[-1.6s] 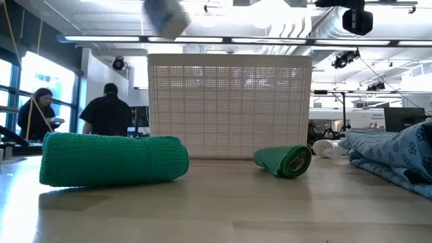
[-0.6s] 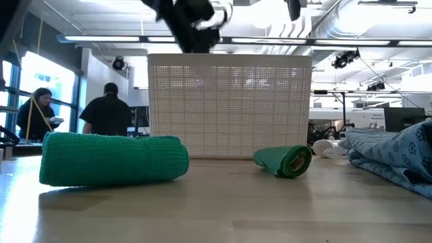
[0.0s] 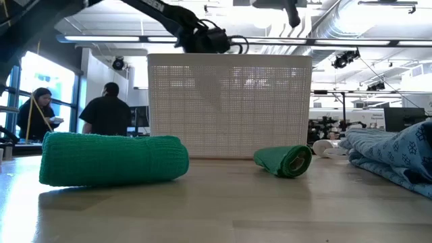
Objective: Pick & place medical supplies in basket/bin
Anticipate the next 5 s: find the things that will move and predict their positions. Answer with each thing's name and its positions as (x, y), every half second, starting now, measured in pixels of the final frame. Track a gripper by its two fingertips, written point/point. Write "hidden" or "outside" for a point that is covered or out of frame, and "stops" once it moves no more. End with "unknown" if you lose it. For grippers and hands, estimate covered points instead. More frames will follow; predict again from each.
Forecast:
robot's left gripper: (216, 104)/(220, 104) (216, 118)/(219, 120) (212, 118)/(215, 121) (207, 117)/(210, 119) (201, 92)/(205, 92) (187, 64)/(188, 63) (180, 28)/(181, 27) (167, 19)/(168, 18) (164, 14)/(168, 12) (166, 12)/(169, 9) (172, 8)/(175, 5)
robot's right gripper: (252, 5)/(252, 5) (259, 24)/(259, 24) (259, 23)/(259, 23) (259, 23)/(259, 23) (244, 19)/(244, 19) (240, 20)/(240, 20) (214, 45)/(214, 45) (203, 77)/(205, 78) (206, 100)/(213, 104) (207, 113)/(214, 115) (209, 114)/(216, 116)

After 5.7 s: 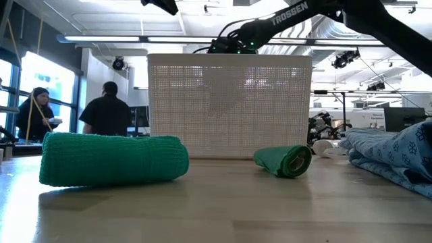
robot's left gripper: (173, 7)/(176, 4) (173, 7)/(176, 4) (175, 5)/(178, 1) outside outside outside outside outside outside stops
robot's right gripper: (209, 114)/(216, 116) (209, 113)/(216, 116) (210, 114)/(217, 116) (210, 114)/(218, 116) (214, 116)/(221, 118) (216, 124)/(223, 126) stops

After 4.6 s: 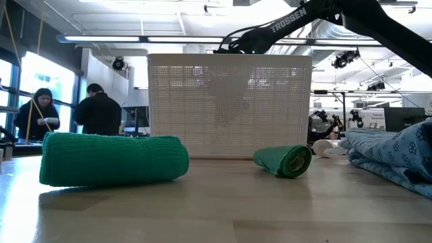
robot's right gripper: (216, 124)/(222, 125) (214, 123)/(221, 126) (215, 124)/(222, 126) (213, 123)/(220, 125) (212, 123)/(220, 125) (211, 122)/(218, 124) (213, 128)/(219, 128) (211, 127)/(218, 127) (211, 126)/(216, 126) (211, 126)/(216, 127) (227, 127)/(231, 126)

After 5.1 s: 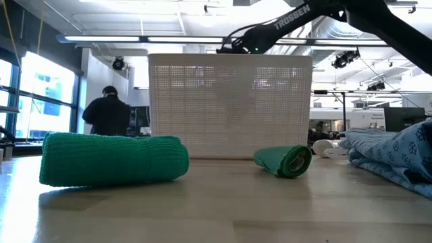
white perforated plastic basket: (231, 106) (242, 97) (242, 101) (242, 102) (242, 106) (243, 107) (243, 107) (245, 106) (248, 105) stops
robot's right gripper: (230, 125)/(234, 123) (242, 126)/(247, 124) (245, 129)/(249, 126) (251, 136)/(256, 132) (251, 125)/(255, 121) (232, 104)/(237, 105) (235, 129)/(236, 129) (242, 134)/(242, 134) (240, 134)/(240, 134) (235, 97)/(235, 97) (288, 66)/(288, 66)

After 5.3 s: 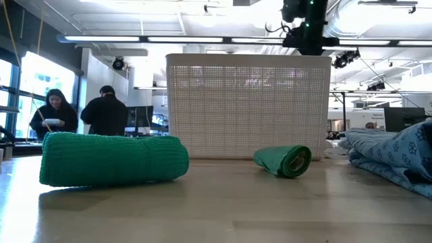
white perforated plastic basket: (248, 107) (248, 107) (248, 107) (246, 106) (243, 106) (241, 106) stops
robot's right gripper: (308, 71)/(308, 71) (331, 99)/(331, 99) (314, 106)/(314, 106) (303, 106)/(303, 106) (308, 107)/(308, 107) (315, 91)/(323, 95) (329, 117)/(339, 118) (333, 139)/(343, 140) (323, 141)/(343, 143) (322, 143)/(342, 145) (318, 152)/(338, 154)

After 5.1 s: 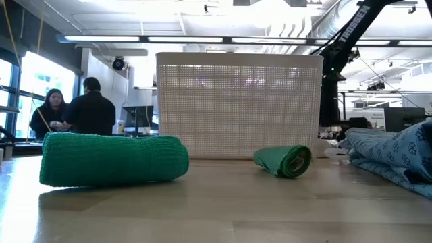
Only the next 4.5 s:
white gauze roll: (323, 148) (327, 130) (319, 78) (289, 50) hidden hidden hidden hidden hidden hidden
robot's right gripper: (318, 152)/(338, 153) (325, 143)/(333, 144) (310, 75)/(317, 79) (269, 45)/(273, 51) (251, 64)/(258, 68) (250, 99)/(258, 101) (250, 112)/(263, 114) (251, 112)/(266, 114) (221, 100)/(232, 107) (230, 137)/(232, 138)

